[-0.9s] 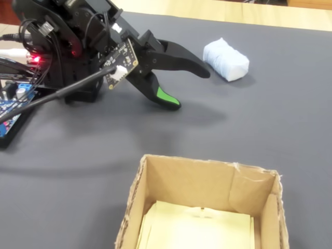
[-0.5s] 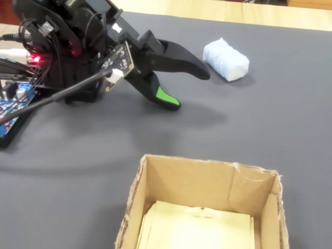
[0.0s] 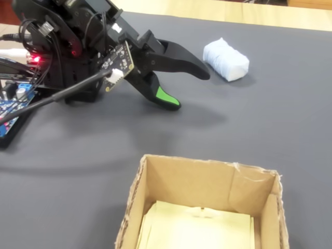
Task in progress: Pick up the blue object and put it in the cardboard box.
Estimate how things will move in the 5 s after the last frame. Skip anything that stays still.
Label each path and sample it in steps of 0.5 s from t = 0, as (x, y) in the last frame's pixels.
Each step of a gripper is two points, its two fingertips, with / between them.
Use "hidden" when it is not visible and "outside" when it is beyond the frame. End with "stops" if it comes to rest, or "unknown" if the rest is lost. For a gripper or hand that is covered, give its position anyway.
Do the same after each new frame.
light blue soft block: (226, 60) (226, 60) (226, 60) (226, 60) (226, 60) (226, 60) (226, 60) (226, 60) (227, 60) (225, 62) (221, 65)
black robot gripper: (179, 107)/(209, 77) (179, 107)/(209, 77) (179, 107)/(209, 77) (179, 106)/(209, 76) (181, 96)/(210, 64) (186, 76)/(215, 43) (200, 67)/(232, 38) (211, 71)/(243, 47) (216, 76)/(244, 59) (217, 81)/(243, 65) (216, 84)/(242, 69)

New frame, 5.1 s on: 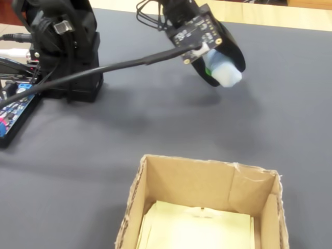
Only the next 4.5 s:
light blue soft block: (220, 66) (221, 87) (222, 109) (222, 131) (239, 203) (248, 246) stops
black robot gripper: (216, 85)/(242, 70) (211, 110)/(230, 99) (206, 136)/(217, 129) (202, 161)/(205, 159) (206, 153)/(217, 139) (221, 125)/(240, 97) (237, 81)/(264, 40) (200, 86)/(226, 55) (181, 101)/(208, 75) (181, 101)/(208, 75)

